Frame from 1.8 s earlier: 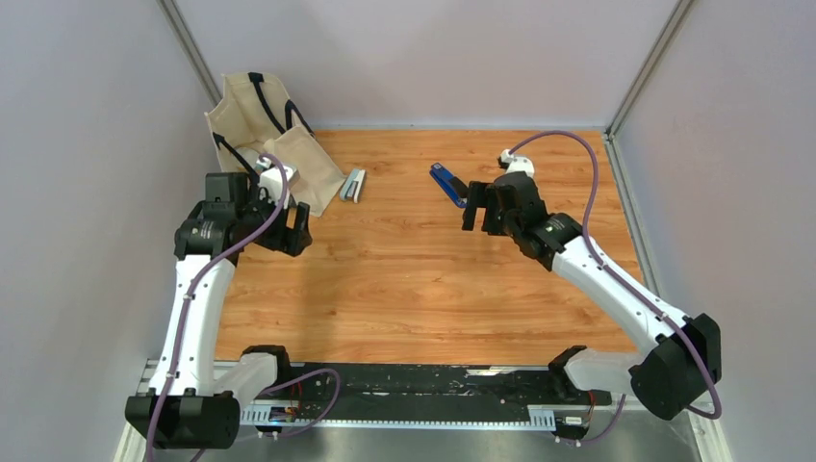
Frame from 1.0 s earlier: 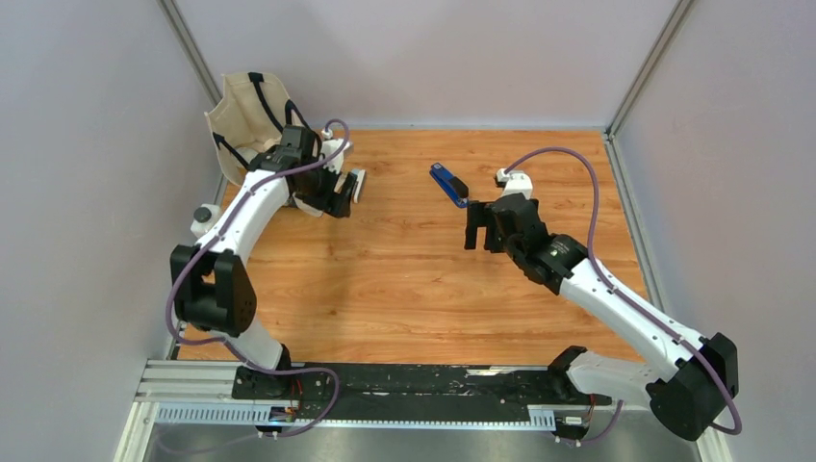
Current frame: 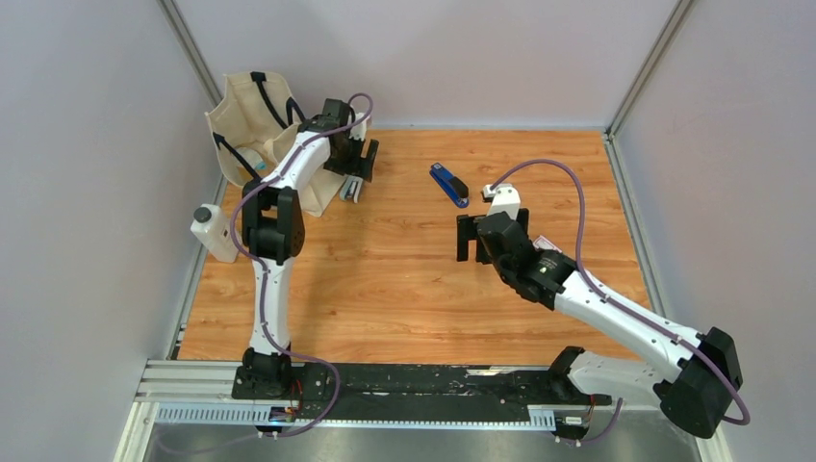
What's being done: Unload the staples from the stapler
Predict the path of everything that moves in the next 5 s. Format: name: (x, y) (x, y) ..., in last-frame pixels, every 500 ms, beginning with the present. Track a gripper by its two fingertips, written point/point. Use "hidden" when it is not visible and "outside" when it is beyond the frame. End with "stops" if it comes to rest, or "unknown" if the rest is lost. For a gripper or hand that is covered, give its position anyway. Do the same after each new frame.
light blue and white stapler: (353, 185) (355, 187) hidden (358, 189) (358, 189) (358, 189) (358, 189) (352, 213) (343, 265) (342, 276) (342, 276)
robot's left gripper: (346, 174)/(371, 180) (350, 177)/(375, 182) (348, 201)/(371, 205) (343, 204)/(369, 213) (353, 157)/(381, 165) (350, 178)/(378, 183) (355, 186)/(373, 189) (348, 210)/(362, 213) (333, 268)/(358, 276) (323, 224)/(350, 227) (281, 231)/(310, 232)
robot's right gripper: (462, 239)/(501, 235) (458, 241)/(497, 236) (458, 241)/(495, 236) (457, 244)/(493, 239) (457, 241)/(494, 237) (457, 242)/(493, 237) (457, 242)/(491, 237) (458, 242)/(489, 238) (453, 250)/(485, 245) (413, 266)/(446, 255) (356, 275)/(382, 263)

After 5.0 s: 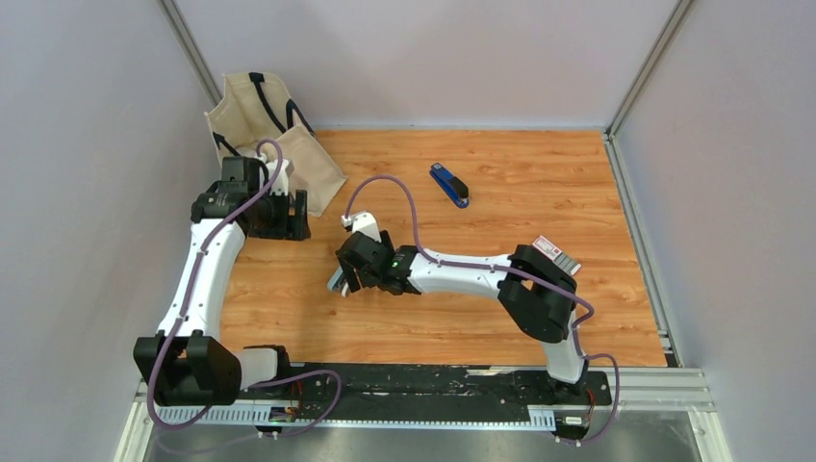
light blue and white stapler: (342, 276) (342, 276) (342, 276) hidden hidden hidden hidden hidden hidden (371, 286) (371, 285)
robot's left gripper: (280, 232)/(309, 234) (271, 236)/(302, 238) (270, 237)/(300, 240) (250, 246)/(280, 242) (252, 247)/(282, 244) stops
robot's right gripper: (355, 276)/(381, 264) (350, 284)/(363, 278) (362, 291)/(385, 280) (317, 279)/(348, 261) (333, 285)/(358, 268) (371, 290)/(386, 283) (376, 282)/(386, 278) (374, 293)/(384, 288) (376, 289)/(381, 287) (368, 280)/(372, 279) (376, 277)/(384, 277)

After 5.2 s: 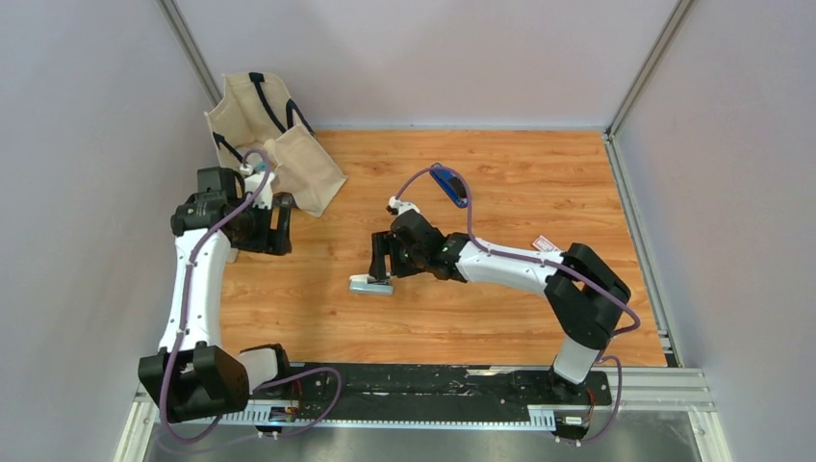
light blue and white stapler: (371, 285) (371, 285) (371, 285) (371, 285) (371, 284) (370, 280) (361, 248) hidden (355, 257) (352, 263) (353, 265)
robot's left gripper: (261, 244)/(291, 249) (344, 240)/(362, 259) (373, 254)/(381, 271) (376, 263)/(381, 277) (378, 270)/(381, 280) (379, 274)/(379, 275) (367, 236)/(367, 237) (349, 229)/(350, 231) (356, 240)/(357, 241) (355, 245)/(356, 246) (358, 249)/(359, 250)
robot's right gripper: (372, 271)/(398, 266) (422, 277)/(453, 272) (457, 278)/(484, 277) (461, 277)/(485, 277) (463, 277)/(485, 277) (463, 281)/(482, 281) (432, 279)/(459, 279) (384, 251)/(402, 248) (366, 249)/(381, 246) (365, 252)/(374, 250) (370, 257)/(376, 256)

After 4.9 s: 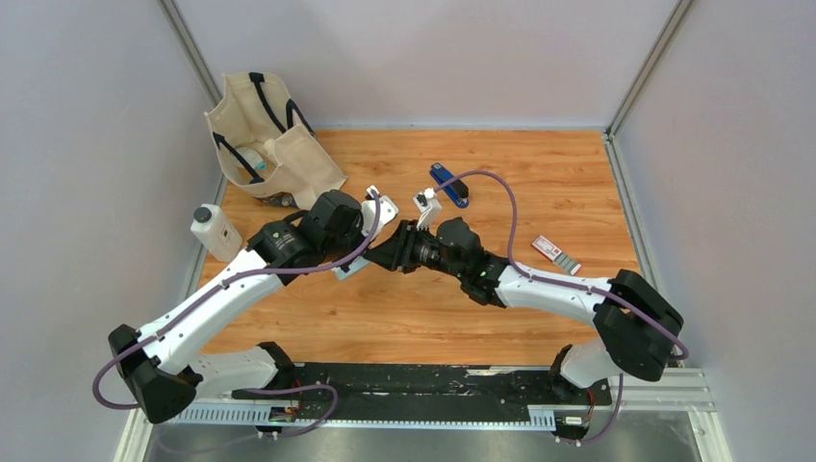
light blue and white stapler: (352, 264) (356, 269) (354, 270) (353, 266) (356, 262) (370, 266) (376, 257) (360, 258) (340, 258) stops
robot's left gripper: (355, 246)/(357, 248) (354, 249)/(355, 250) (348, 246)/(350, 247) (338, 241)/(339, 242) (334, 238)/(336, 239) (305, 250)/(305, 250) (312, 245)/(312, 245) (304, 241)/(304, 241) (296, 246)/(296, 246) (296, 252)/(296, 252) (296, 257)/(296, 257)
robot's right gripper: (366, 254)/(373, 253) (374, 272)/(381, 272) (368, 280)/(374, 282) (366, 268)/(369, 273) (379, 261)/(379, 268) (393, 262)/(393, 270) (391, 255)/(392, 263) (366, 245)/(370, 253) (349, 244)/(353, 253) (347, 241)/(356, 259) (342, 231)/(351, 248)

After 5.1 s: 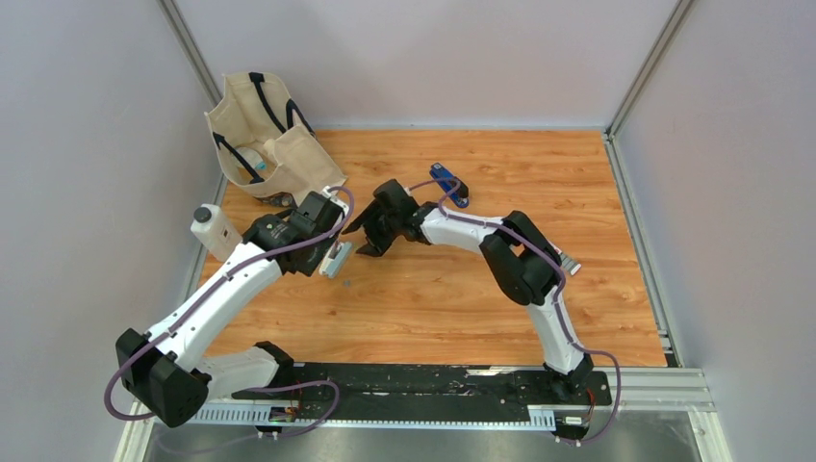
dark blue and black stapler: (449, 185) (449, 185) (449, 185) (450, 186) (450, 191) (435, 218) (410, 240) (405, 238) stops
robot's left gripper: (289, 252)/(304, 262) (291, 238)/(318, 257) (297, 241)/(323, 262) (297, 243)/(322, 266) (298, 242)/(323, 266) (335, 242)/(360, 267) (371, 260)/(390, 281) (380, 259)/(399, 277) (390, 262)/(402, 271) (391, 263)/(393, 266) (385, 261)/(387, 263)
robot's right gripper: (347, 230)/(359, 246) (429, 171)/(460, 170) (457, 178)/(485, 170) (447, 181)/(471, 174) (454, 189)/(462, 186) (434, 227)/(442, 227) (411, 238)/(419, 240) (405, 238)/(413, 242) (403, 242)/(410, 247) (398, 244)/(405, 249) (395, 249)/(402, 253)

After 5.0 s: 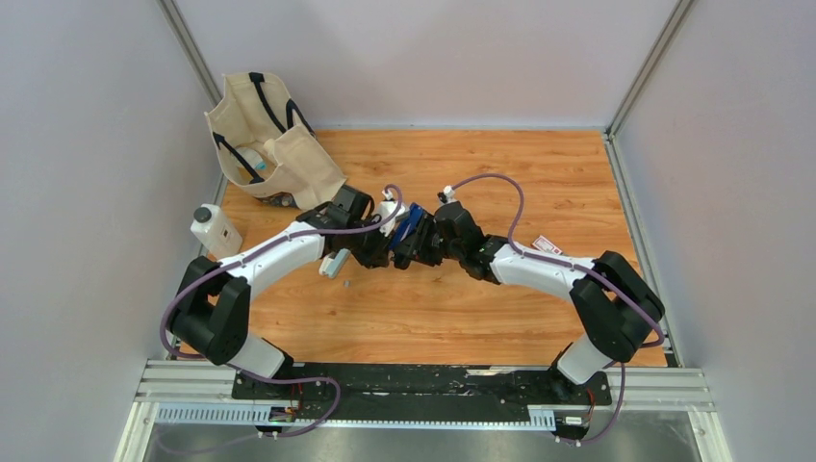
dark blue and black stapler: (407, 234) (411, 238) (424, 246) (430, 256) (431, 268) (433, 266) (431, 235) (419, 215) (407, 209) (398, 205) hidden
robot's left gripper: (384, 260)/(387, 263) (377, 245)/(379, 248) (380, 239)/(382, 242) (383, 241)/(384, 244) (385, 239)/(386, 242) (387, 229)/(388, 232) (394, 231)/(395, 234) (380, 231)/(385, 237) (353, 232)/(359, 237) (330, 243)/(337, 247) (322, 252)/(329, 256)
robot's right gripper: (395, 250)/(402, 253) (402, 256)/(410, 258) (416, 268)/(424, 267) (420, 281)/(429, 280) (422, 292)/(433, 290) (430, 299)/(440, 295) (426, 249)/(437, 247) (425, 227)/(435, 226) (413, 213)/(422, 211) (390, 193)/(399, 191) (368, 198)/(377, 198)

